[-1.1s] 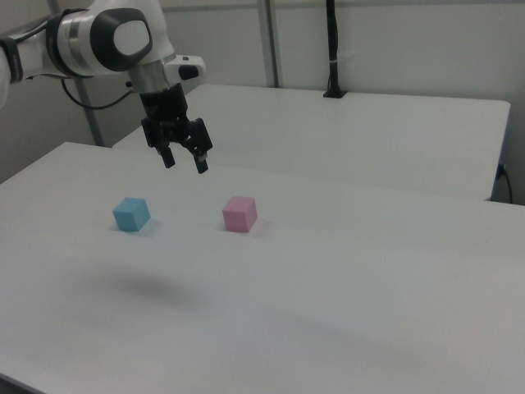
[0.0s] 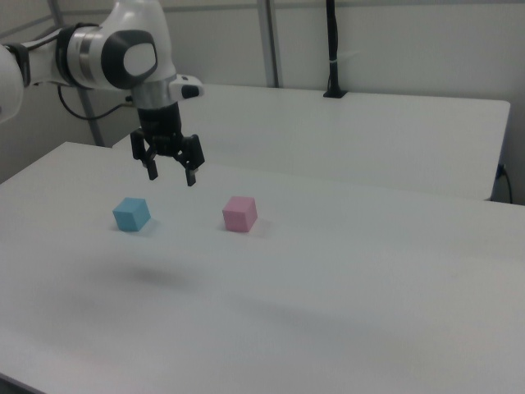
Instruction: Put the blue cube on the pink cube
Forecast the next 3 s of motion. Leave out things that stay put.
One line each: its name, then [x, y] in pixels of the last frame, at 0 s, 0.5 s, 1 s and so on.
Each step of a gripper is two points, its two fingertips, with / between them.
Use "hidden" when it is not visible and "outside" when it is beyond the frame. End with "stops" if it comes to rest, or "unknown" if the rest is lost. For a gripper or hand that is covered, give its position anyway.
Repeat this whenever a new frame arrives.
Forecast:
blue cube: [131, 214] [131, 214] [131, 214] [142, 204] [163, 192] [198, 194] [233, 195]
gripper: [192, 184]/[157, 179] [152, 198]/[122, 193] [138, 215]/[113, 208] [142, 222]/[122, 217] [182, 196]/[165, 193] [243, 193]/[224, 191] [250, 200]/[230, 198]

